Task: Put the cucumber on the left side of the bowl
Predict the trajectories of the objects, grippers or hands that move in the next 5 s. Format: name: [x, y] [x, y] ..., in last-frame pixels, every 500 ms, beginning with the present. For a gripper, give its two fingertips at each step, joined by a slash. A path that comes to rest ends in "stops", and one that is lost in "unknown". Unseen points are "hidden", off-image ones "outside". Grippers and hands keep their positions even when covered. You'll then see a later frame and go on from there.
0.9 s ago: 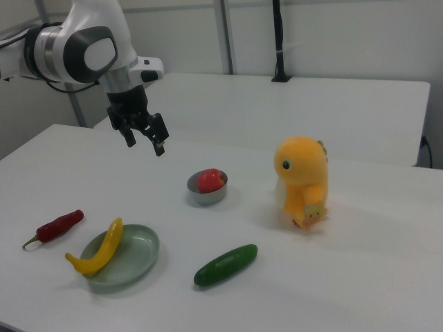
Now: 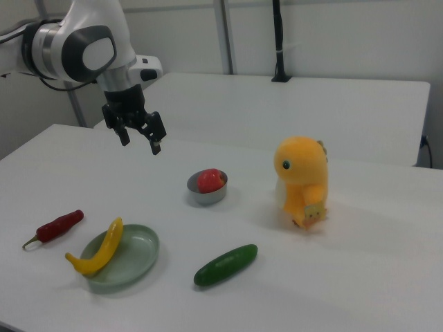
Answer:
green cucumber: [226, 265] [226, 265] [226, 265] [226, 265] [226, 265] [226, 265] [226, 265] [227, 264] [228, 262] [228, 256] [208, 193]
gripper: [157, 153]/[129, 145] [151, 156]/[123, 147] [156, 182]/[132, 170] [204, 227]/[180, 209] [231, 245]/[207, 227] [242, 263]/[218, 245] [249, 269]/[224, 252] [246, 275]/[223, 260] [245, 276]/[233, 268] [246, 266]/[234, 257] [224, 198]/[212, 191]

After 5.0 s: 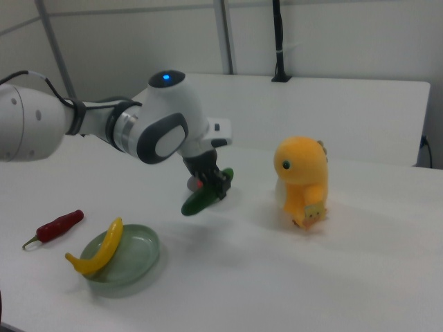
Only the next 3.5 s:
green cucumber: [208, 192] [182, 170] [169, 162] [174, 174] [177, 180] [181, 186] stops
small metal bowl: [208, 187] [208, 187] [208, 187] [208, 188] [212, 189] [217, 189] stops
red apple: [210, 182] [210, 182] [210, 182] [211, 182] [216, 183] [220, 183] stops
gripper: [223, 197]/[211, 190] [193, 153]/[180, 148] [181, 166]/[169, 162] [189, 176]/[176, 173] [196, 181]/[175, 176] [198, 175]/[173, 169] [183, 158]/[158, 152] [156, 154]/[129, 148]

